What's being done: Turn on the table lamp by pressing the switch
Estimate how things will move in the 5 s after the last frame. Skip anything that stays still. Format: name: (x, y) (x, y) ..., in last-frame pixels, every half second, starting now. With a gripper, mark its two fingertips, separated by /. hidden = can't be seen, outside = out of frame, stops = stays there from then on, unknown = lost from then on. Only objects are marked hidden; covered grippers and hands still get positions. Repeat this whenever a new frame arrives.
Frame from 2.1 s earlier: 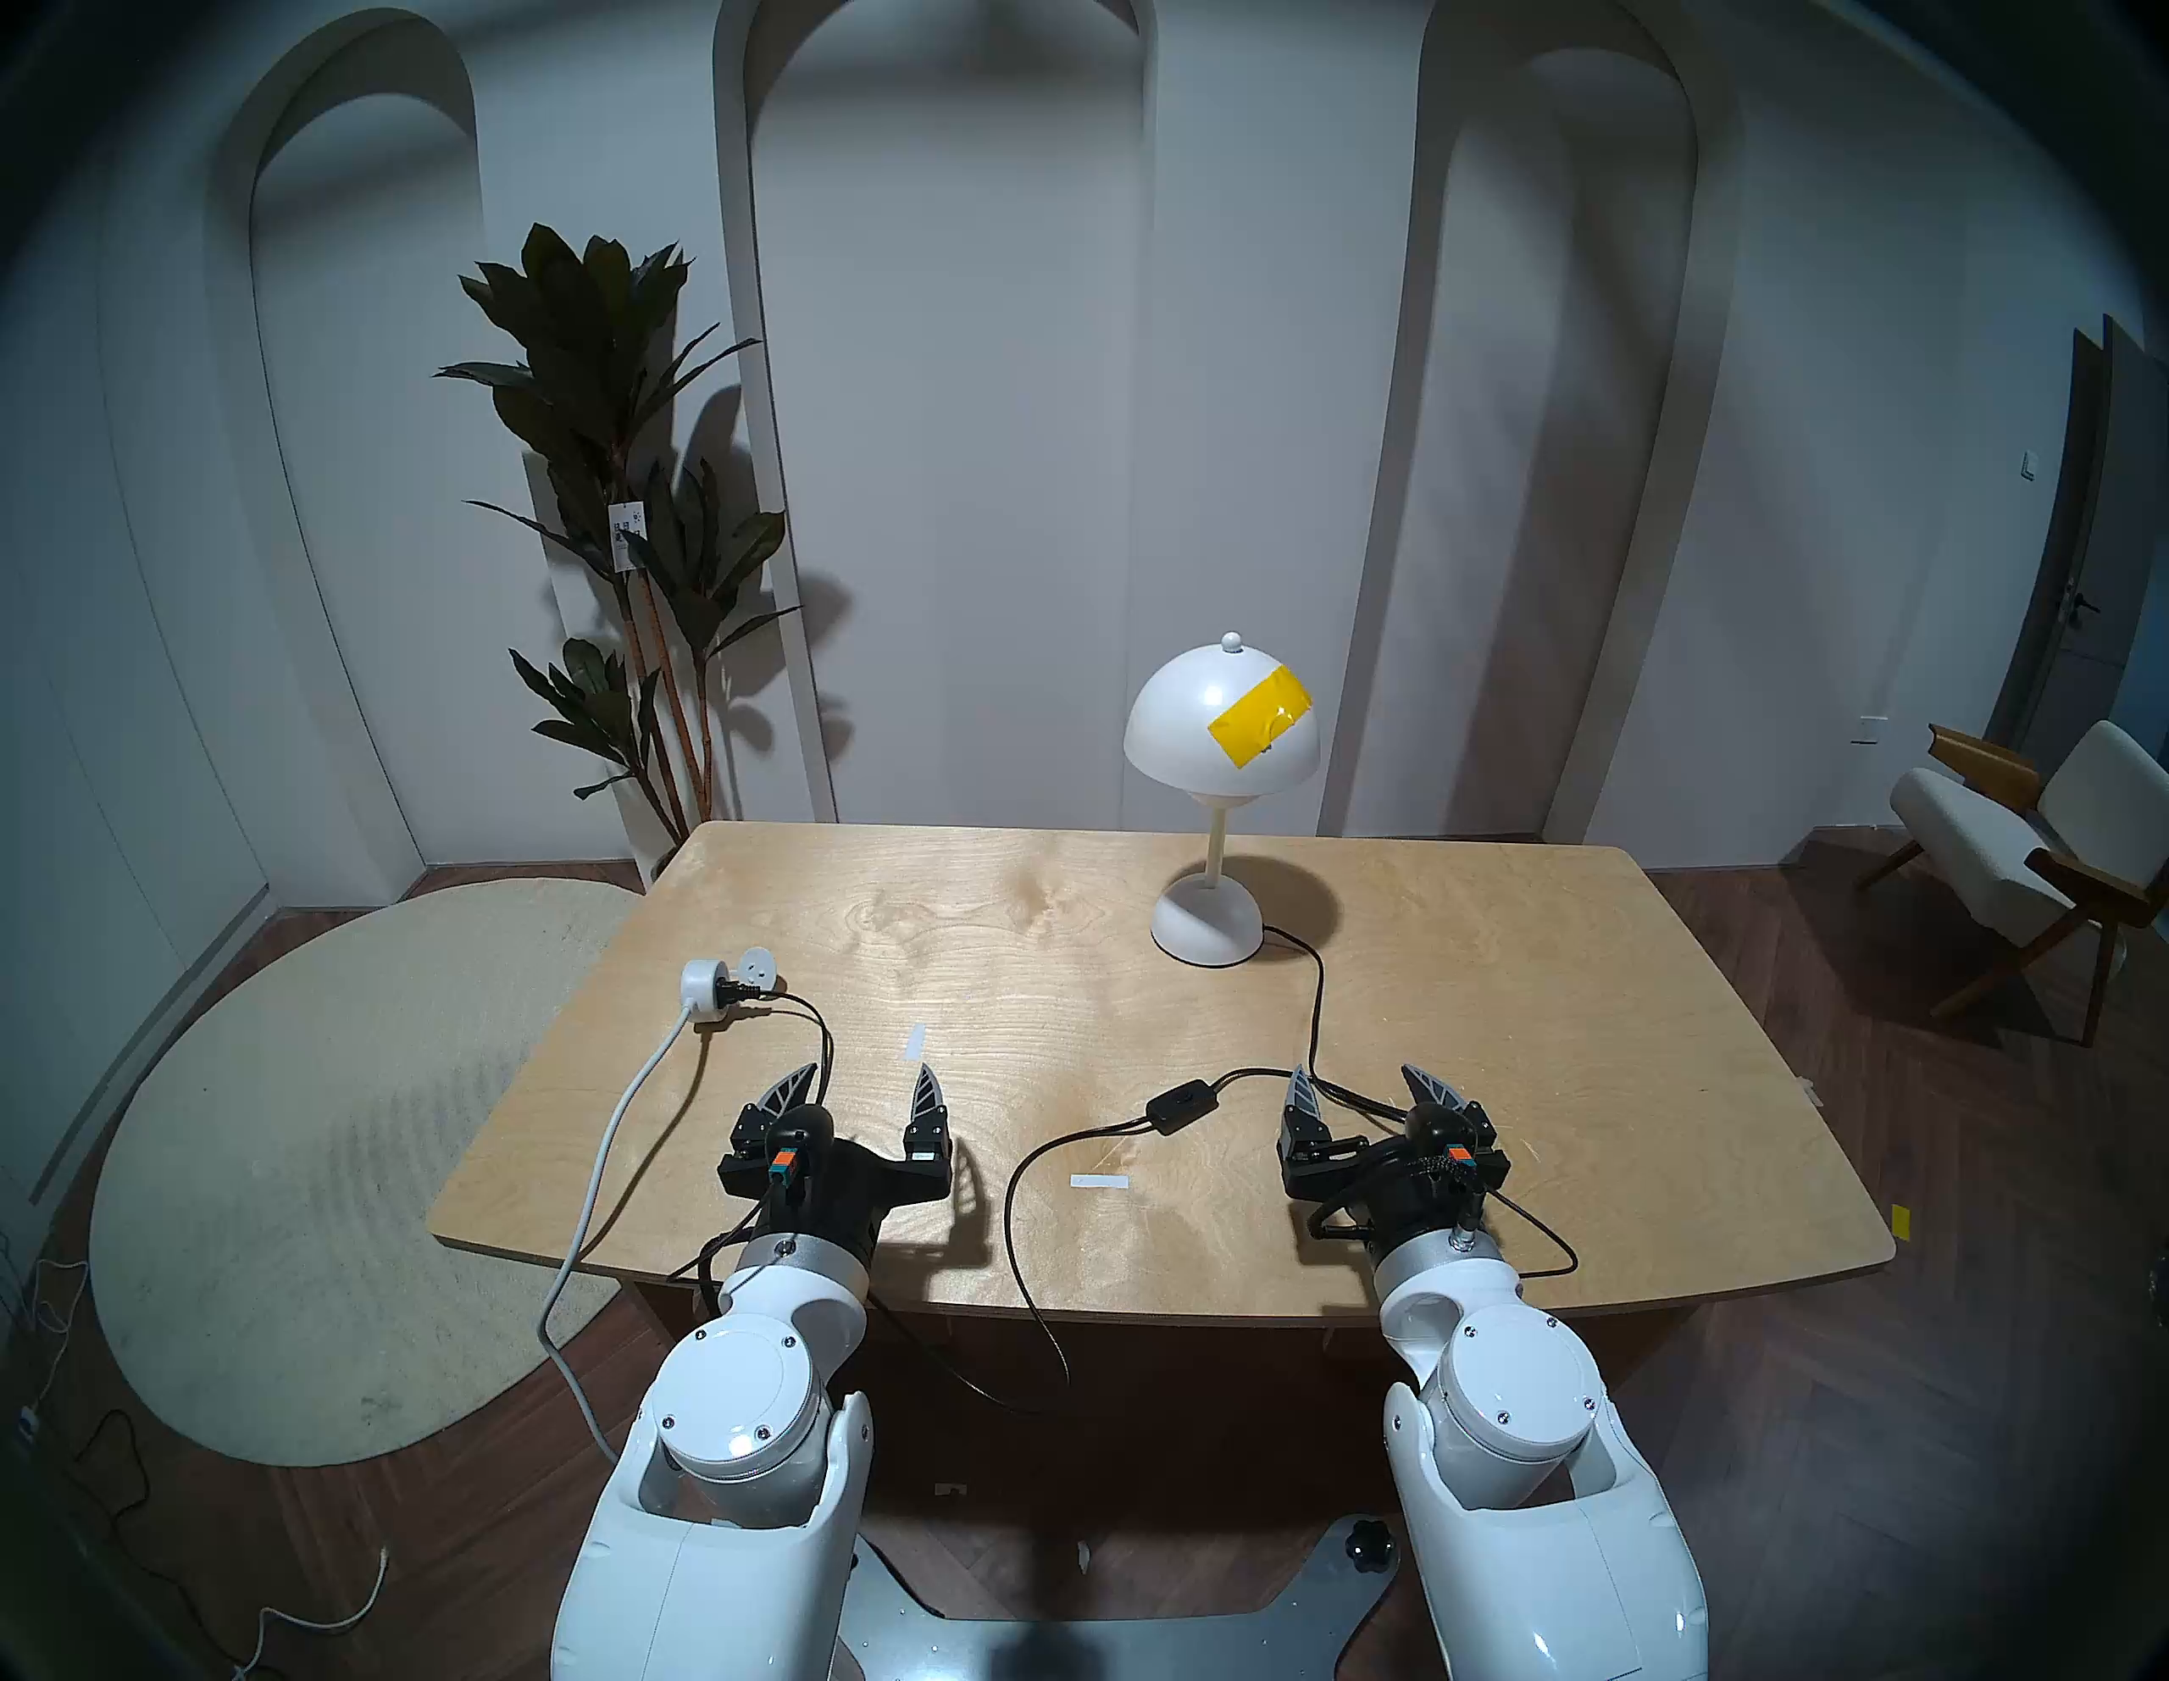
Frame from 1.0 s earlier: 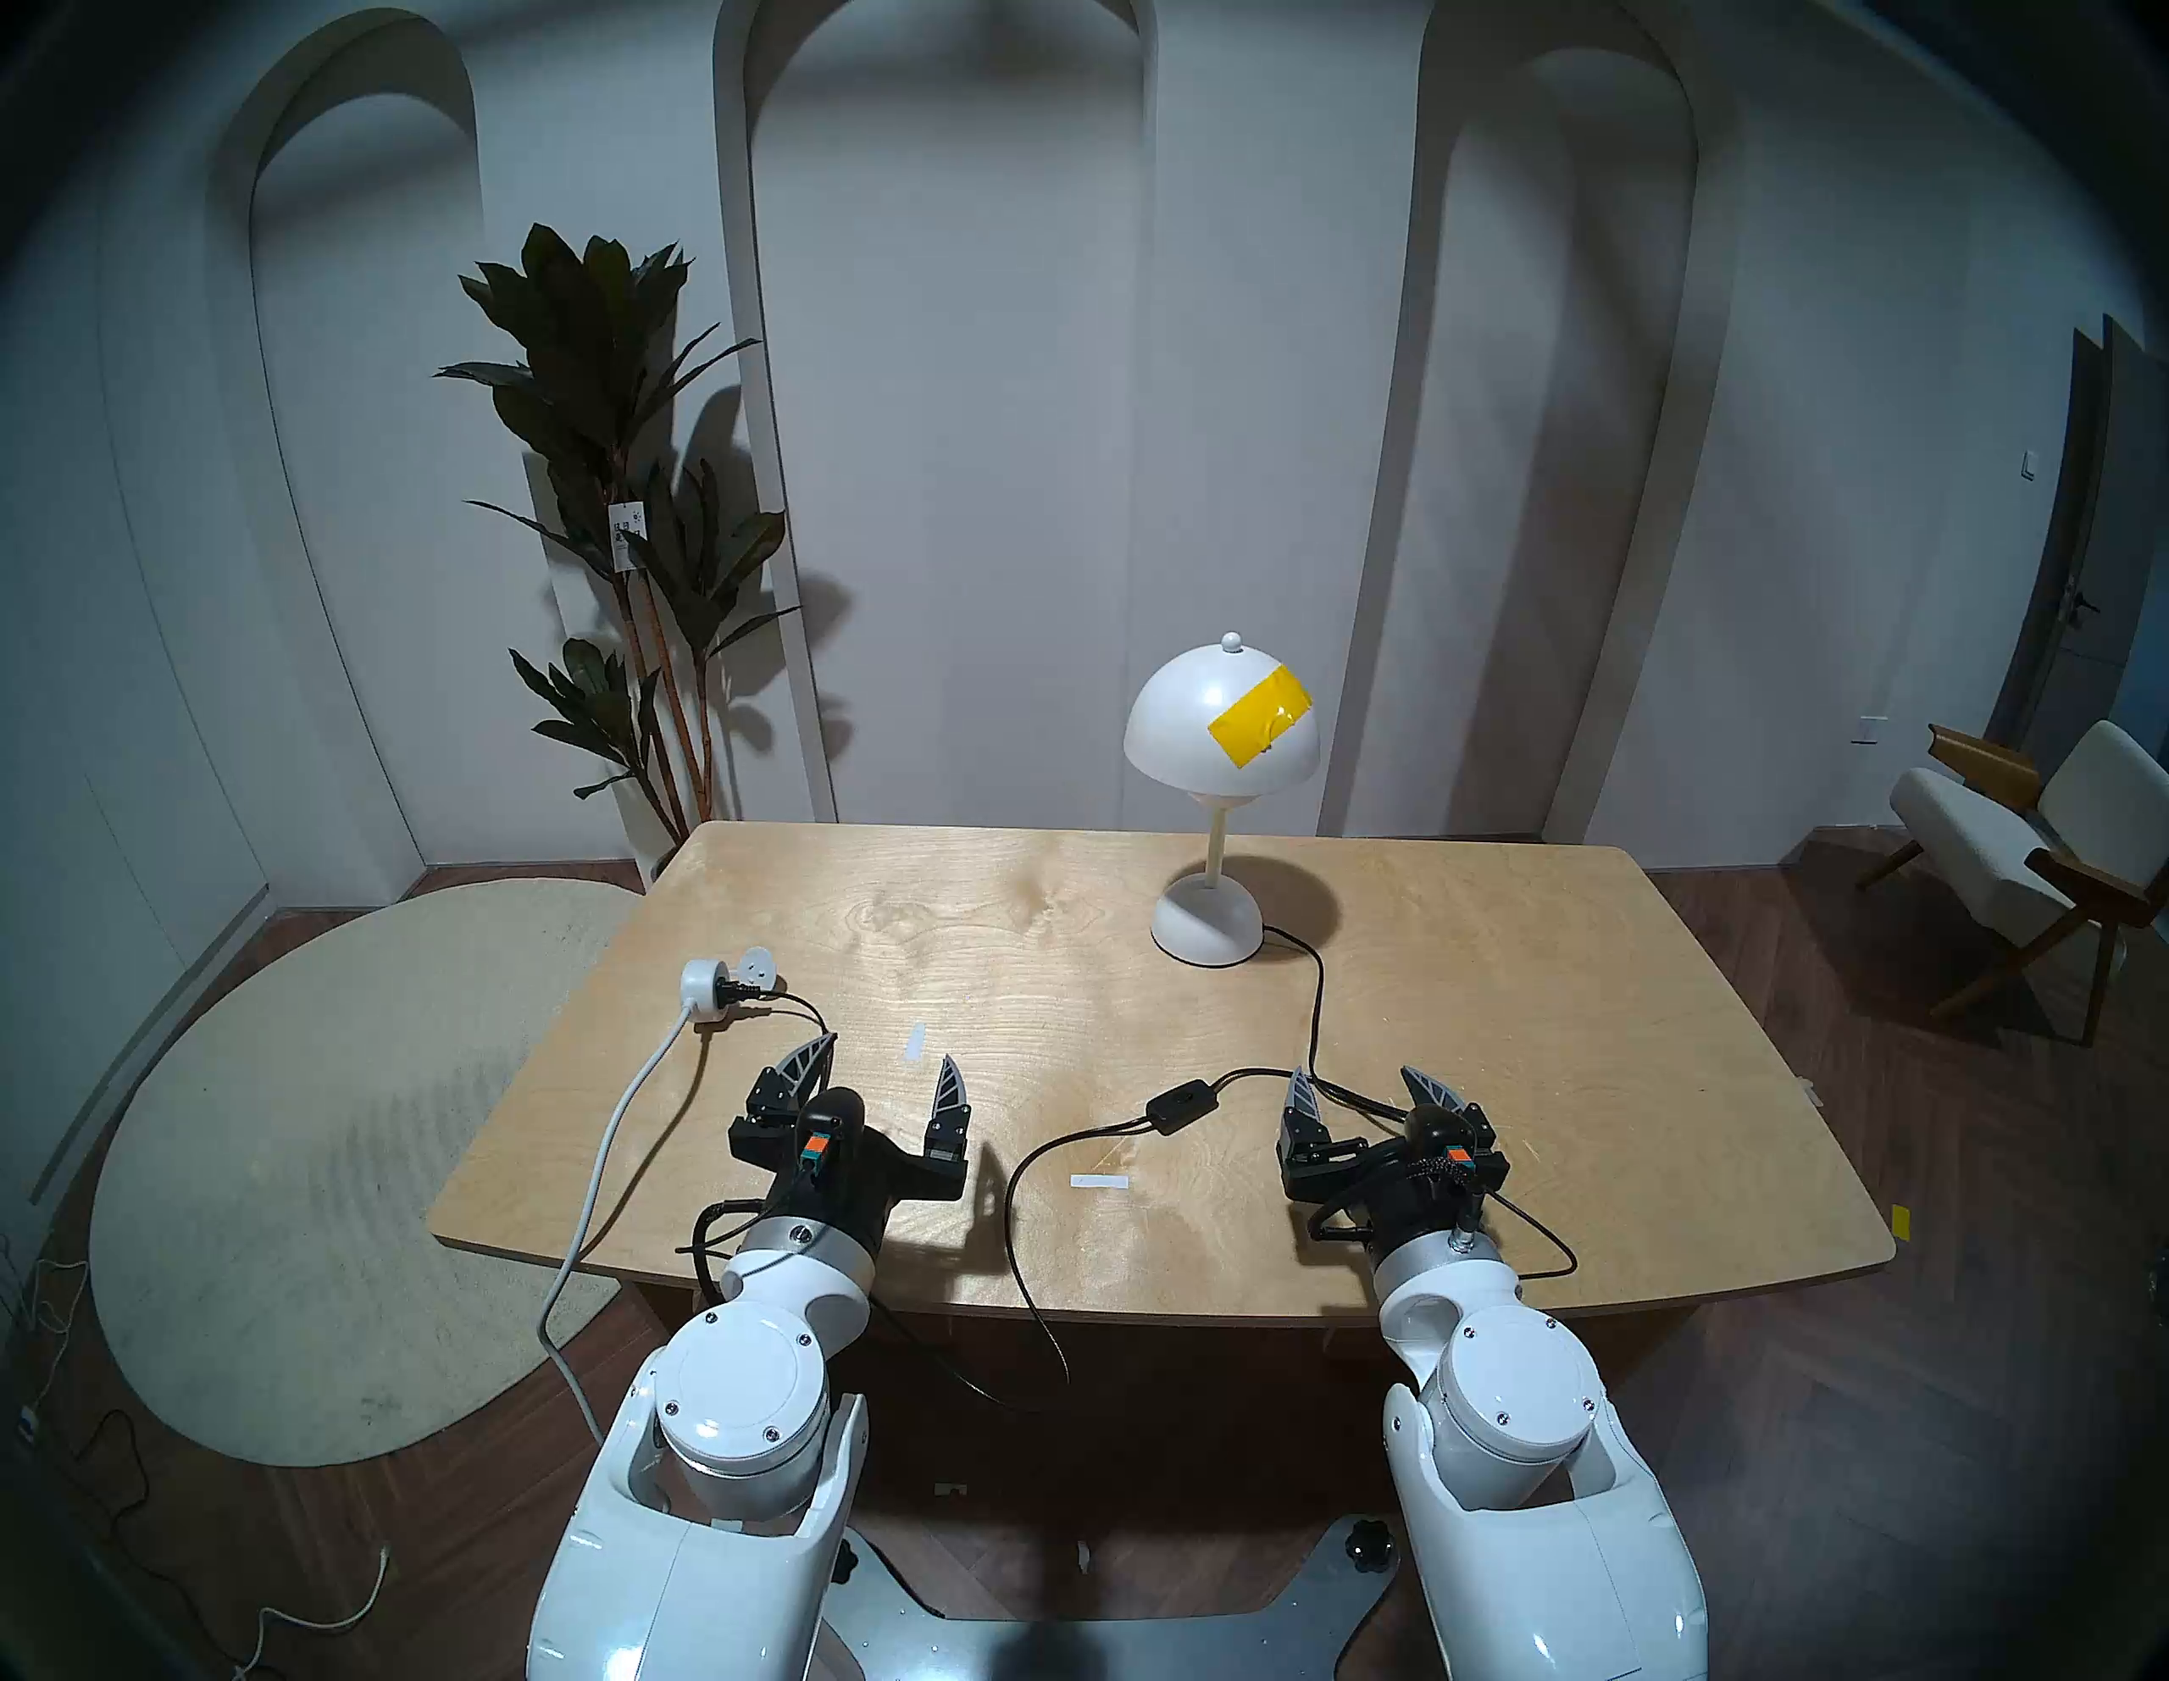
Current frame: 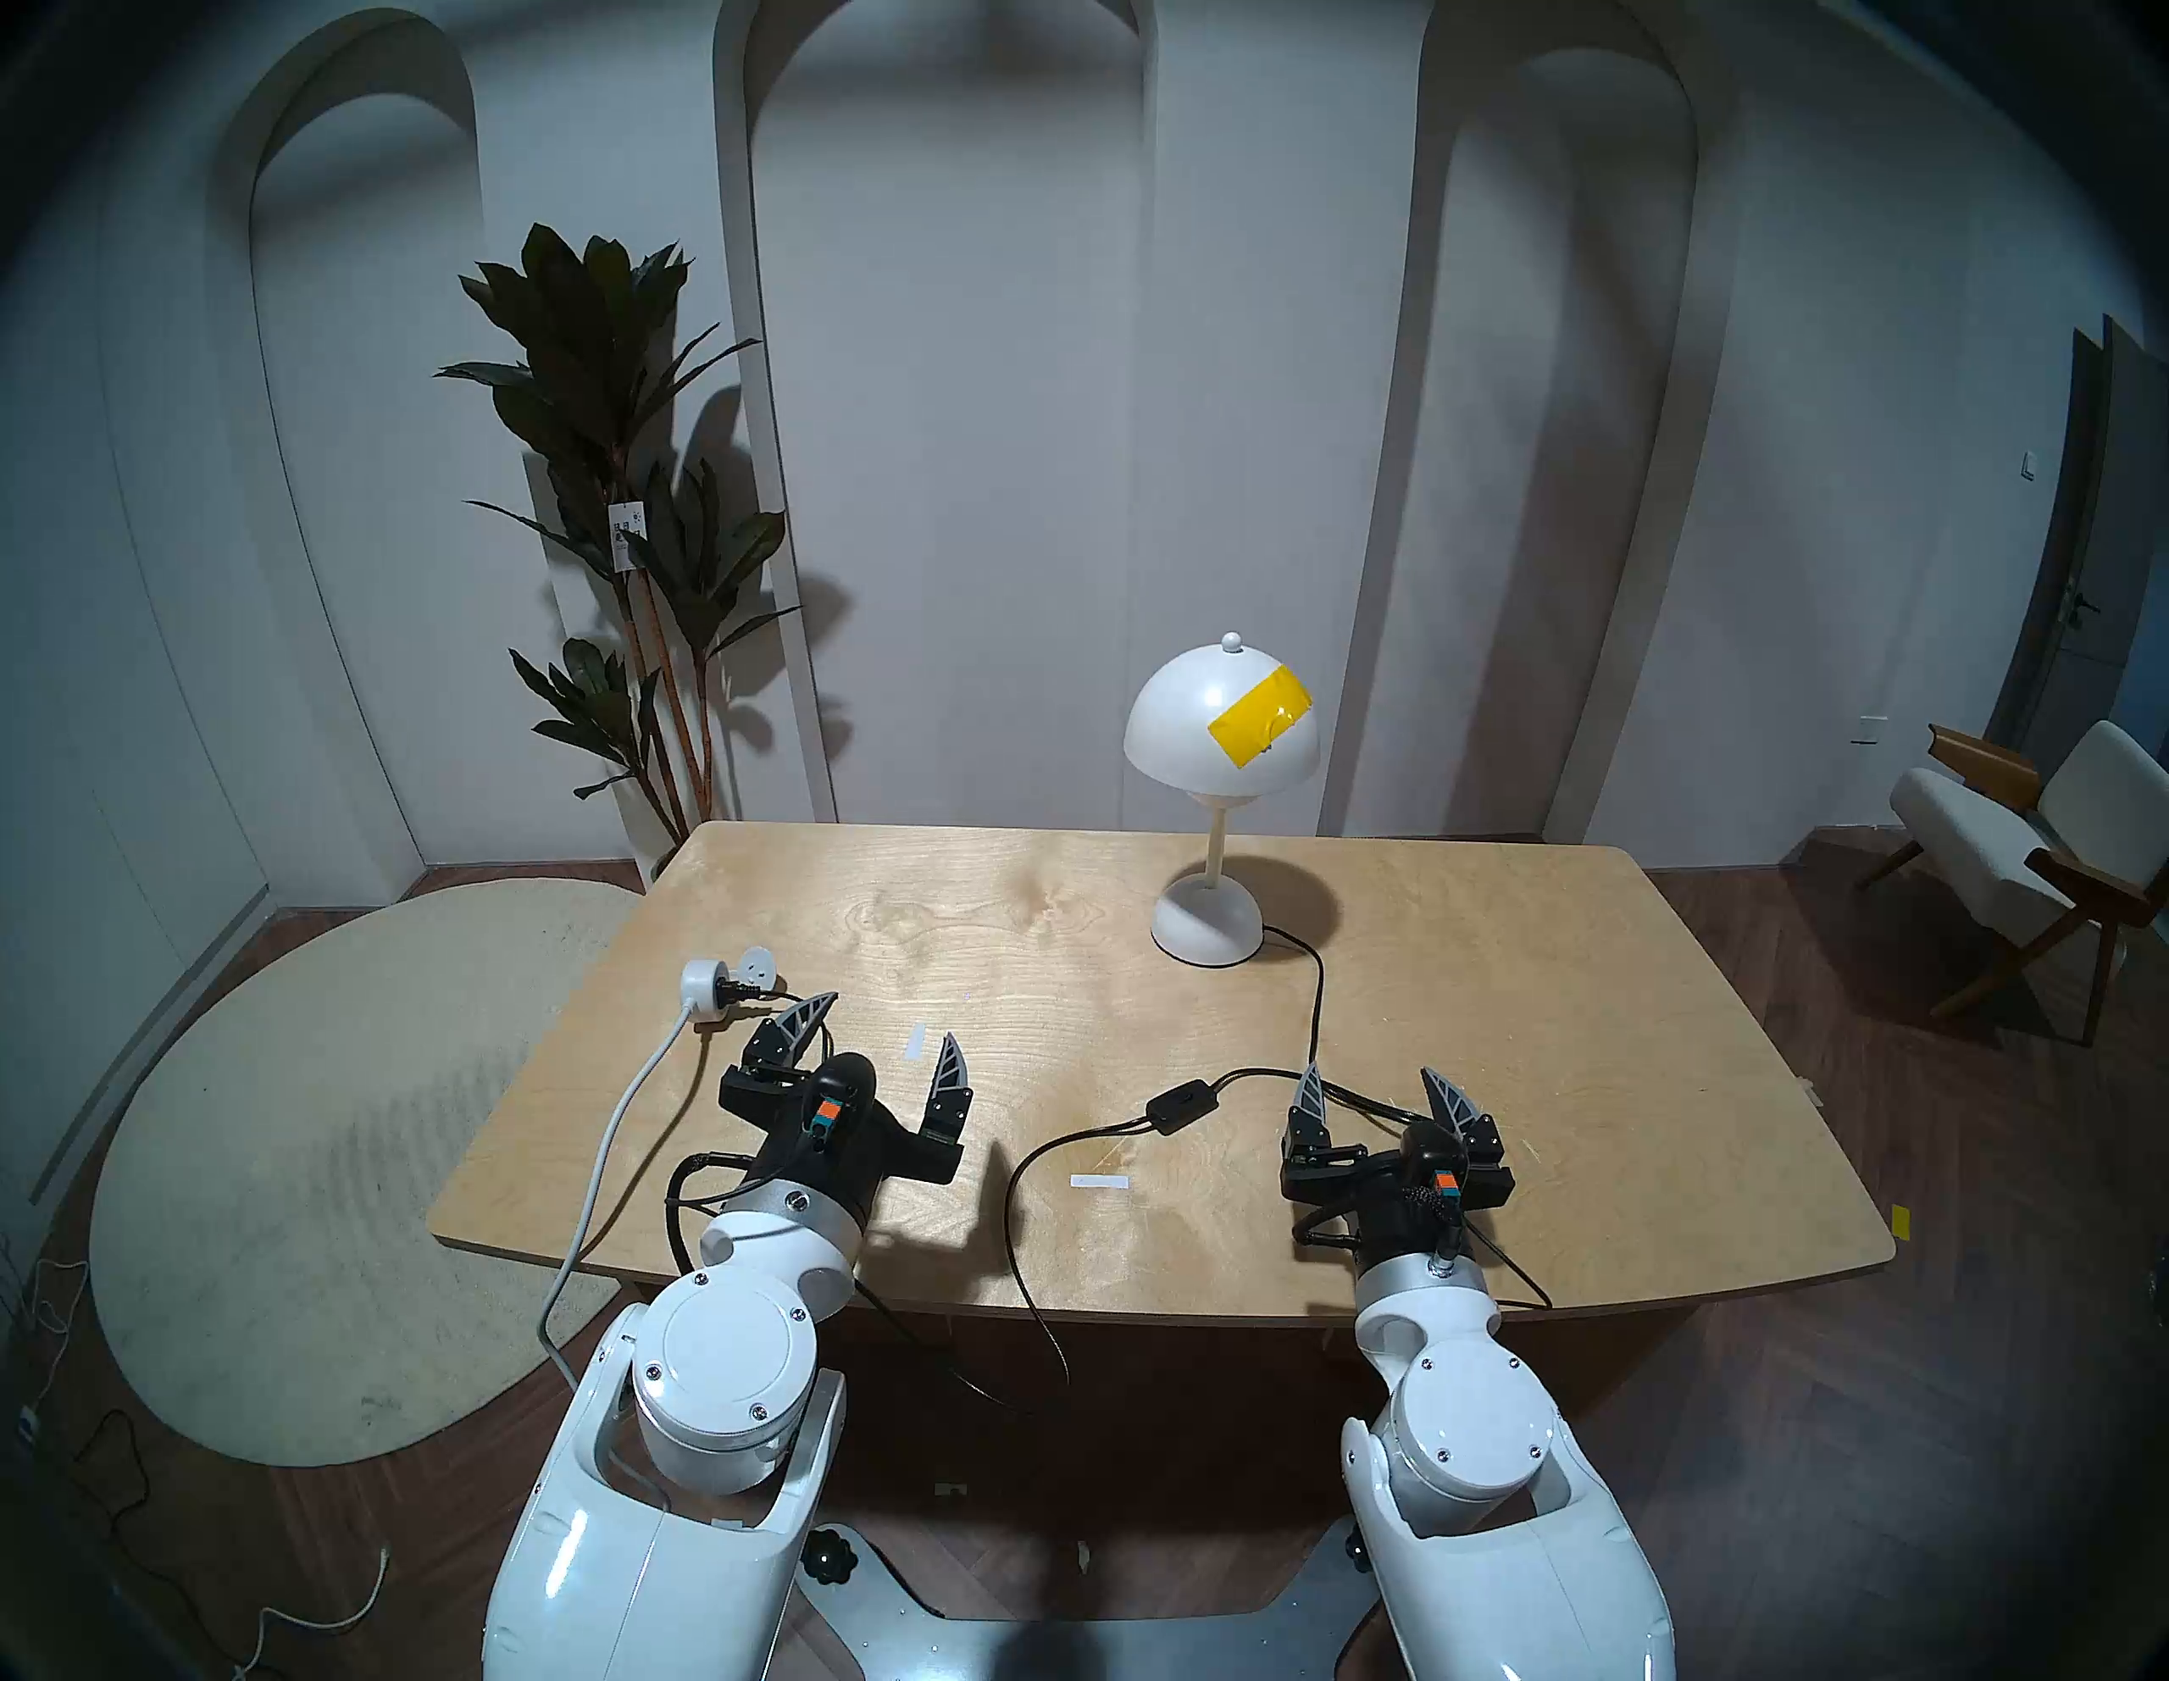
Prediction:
robot's left gripper: (834, 996)/(941, 1035) (837, 997)/(942, 1035) (838, 1006)/(942, 1044) (839, 1011)/(943, 1048) (855, 1009)/(959, 1049) (876, 997)/(977, 1044) (883, 991)/(982, 1041) (885, 983)/(984, 1033) (953, 922)/(1044, 988) (1054, 890)/(1121, 974) (1113, 883)/(1159, 968)
robot's right gripper: (1416, 1074)/(1311, 1070) (1429, 1073)/(1321, 1068) (1479, 1007)/(1366, 1004) (1591, 796)/(1466, 792) (1633, 733)/(1515, 726) (1617, 714)/(1506, 705) (1612, 689)/(1503, 678) stops

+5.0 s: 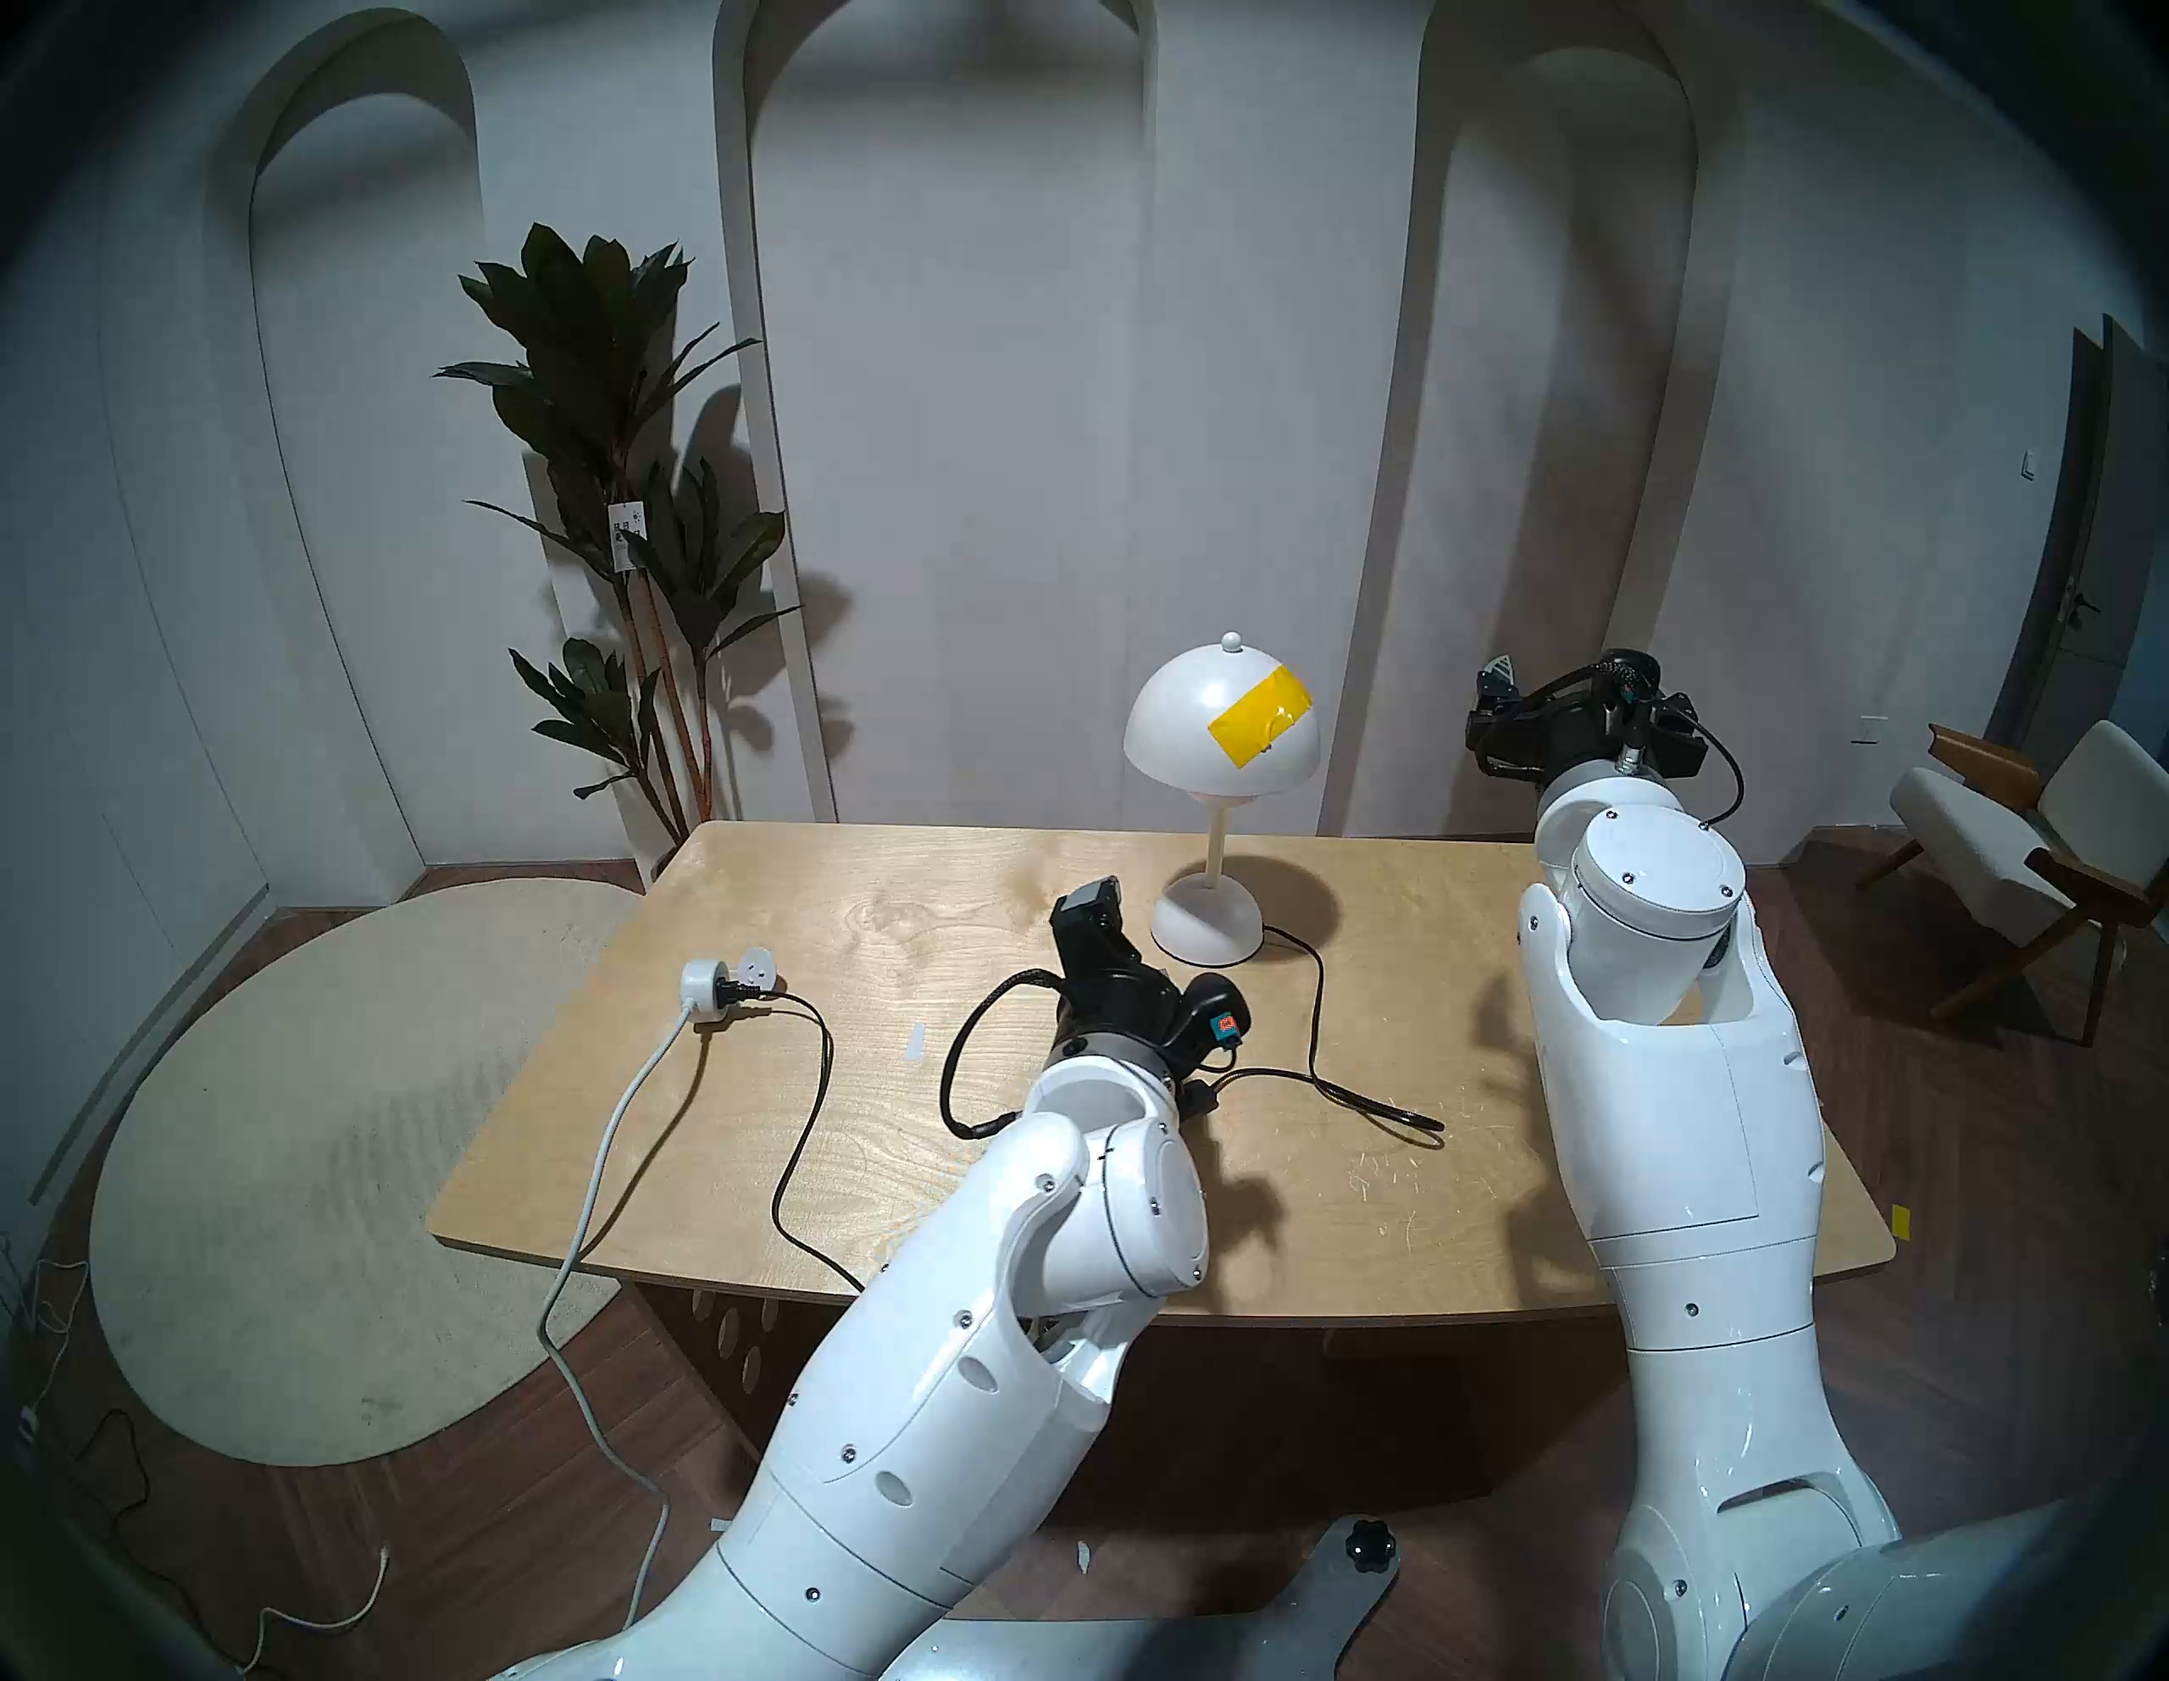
robot's left gripper: (1113, 883)/(1159, 968) (1161, 913)/(1197, 1005) (1161, 932)/(1193, 1025) (1192, 938)/(1216, 1030) (1221, 944)/(1239, 1037) (1217, 956)/(1221, 1049) (1227, 957)/(1222, 1047) (1218, 947)/(1213, 1036) (1212, 952)/(1208, 1040) (1207, 964)/(1203, 1052) (1197, 979)/(1192, 1068)

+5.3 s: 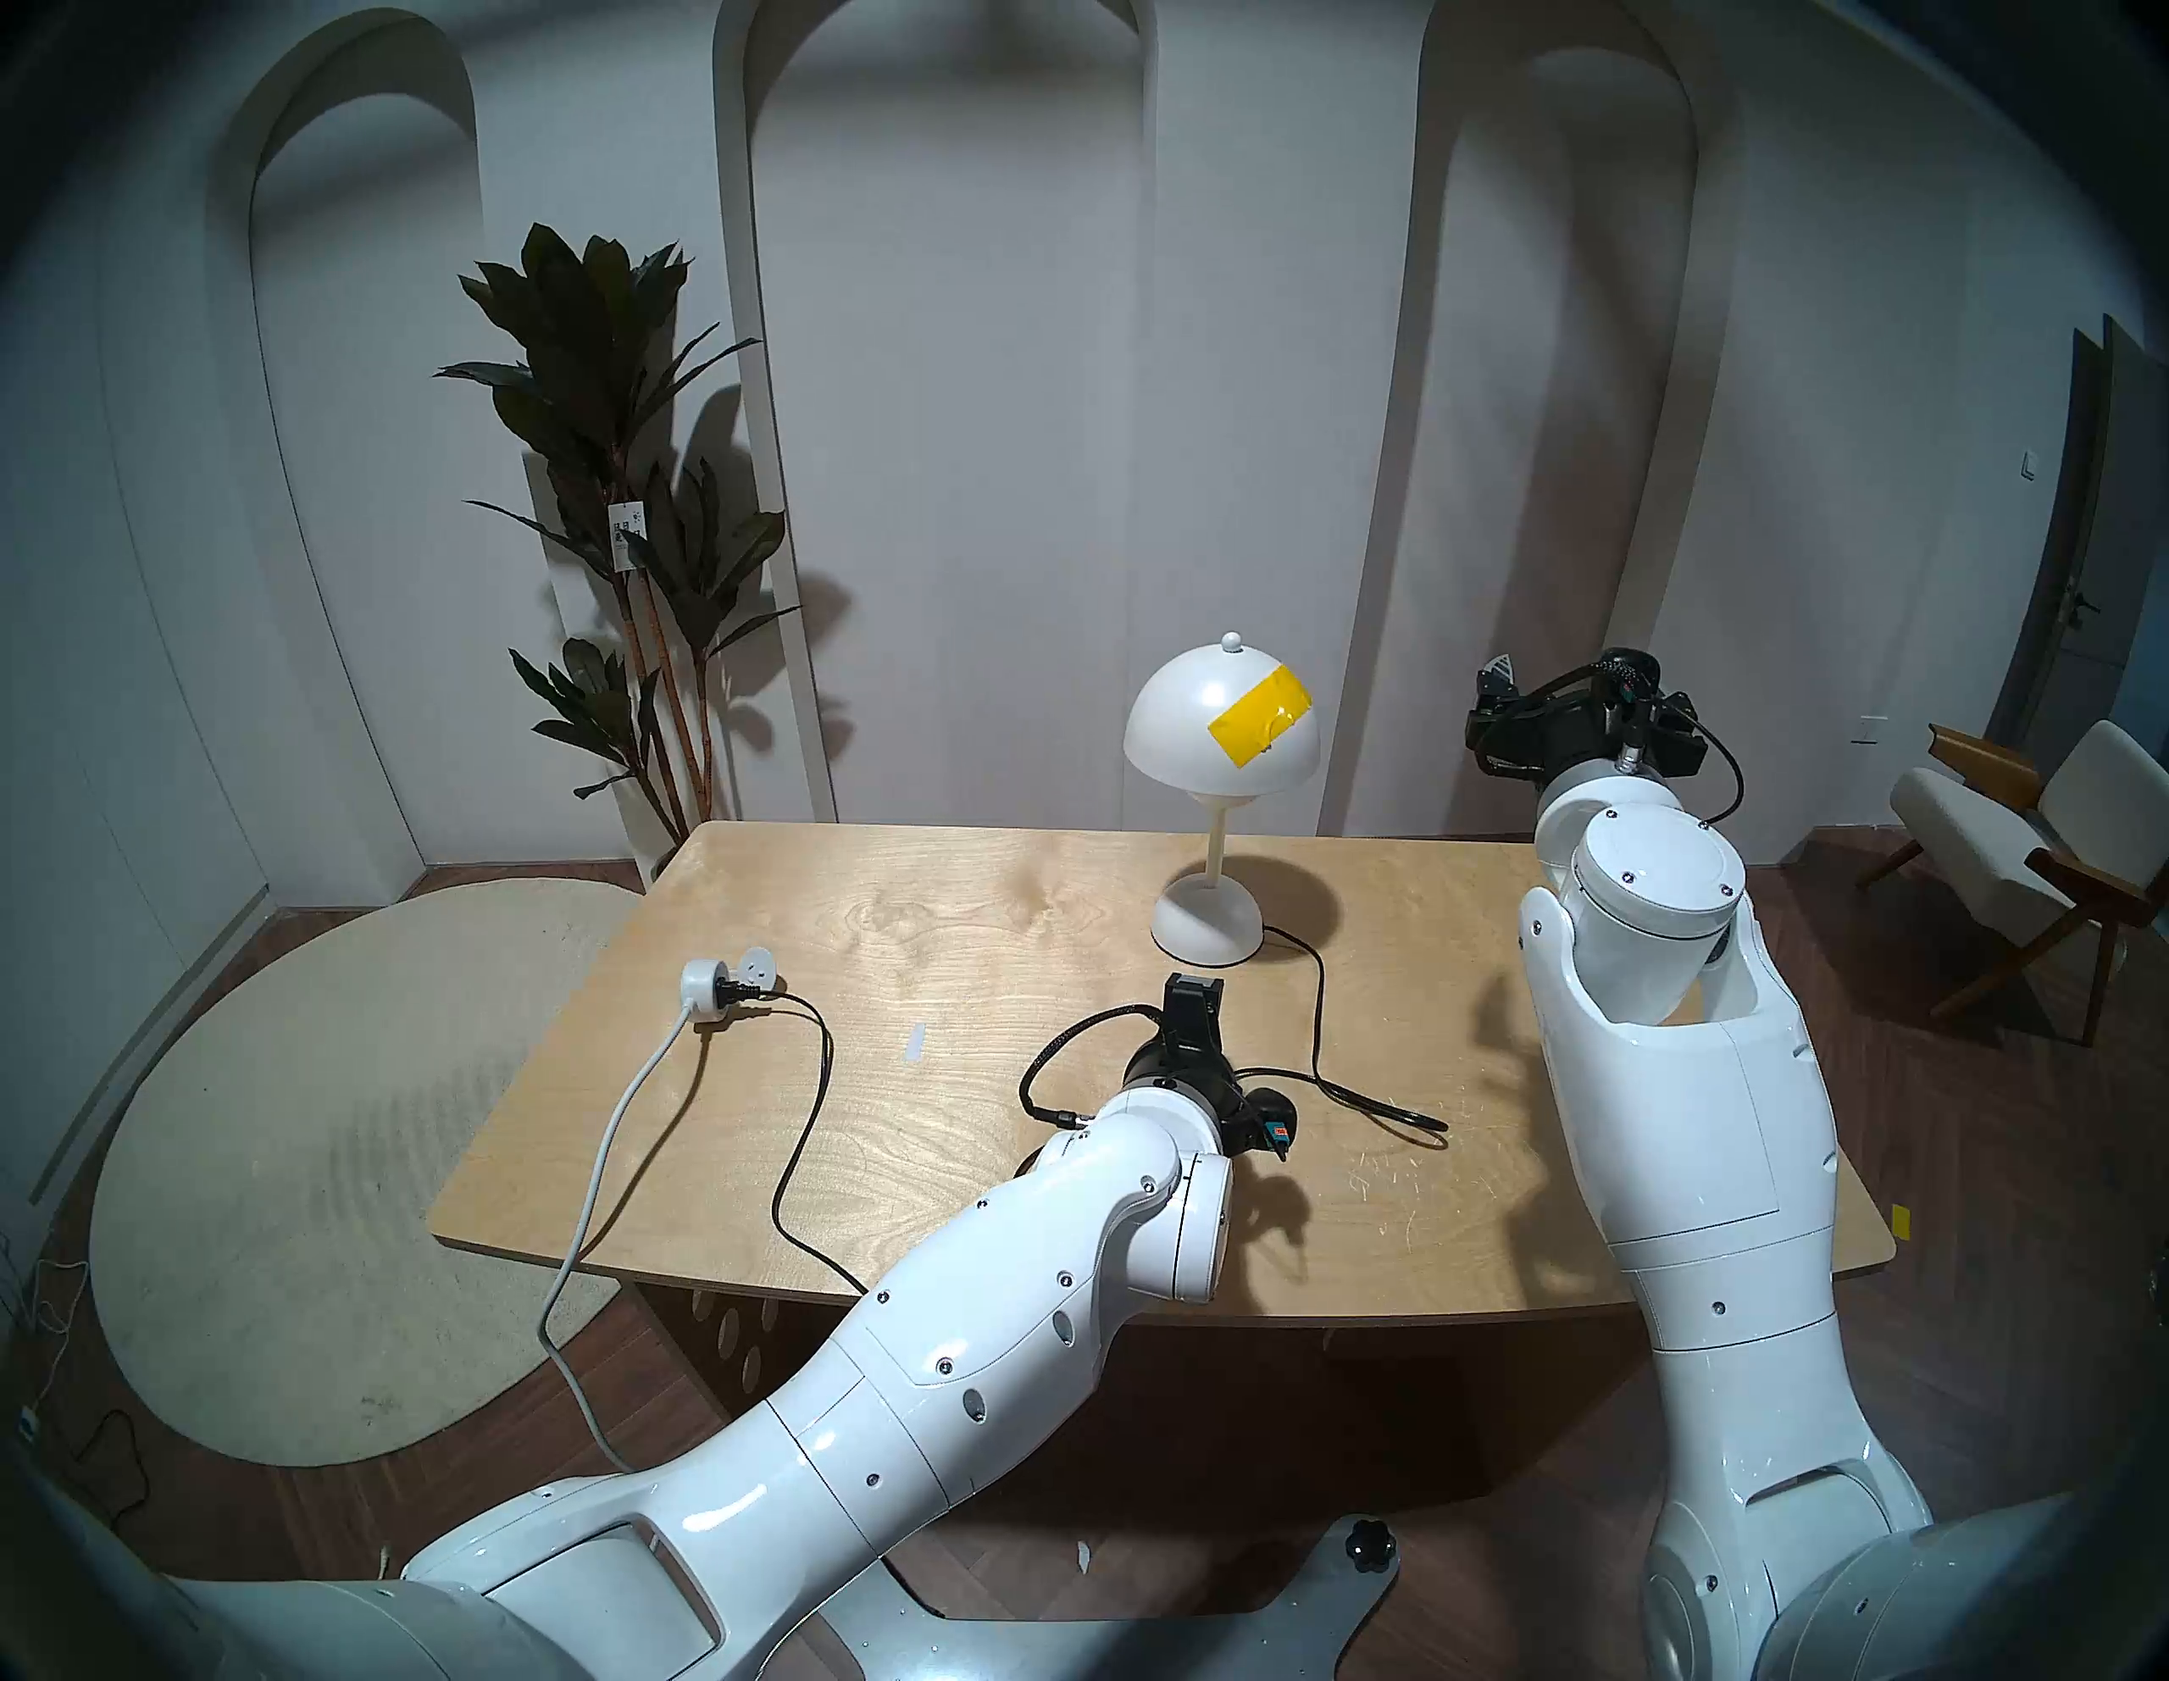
robot's left gripper: (1206, 989)/(1198, 1077) (1228, 994)/(1215, 1083) (1247, 1031)/(1234, 1121) (1218, 977)/(1231, 1070) (1203, 874)/(1269, 954) (1021, 738)/(1113, 779) (896, 666)/(998, 671) (931, 654)/(1034, 665) (955, 646)/(1058, 669) stops

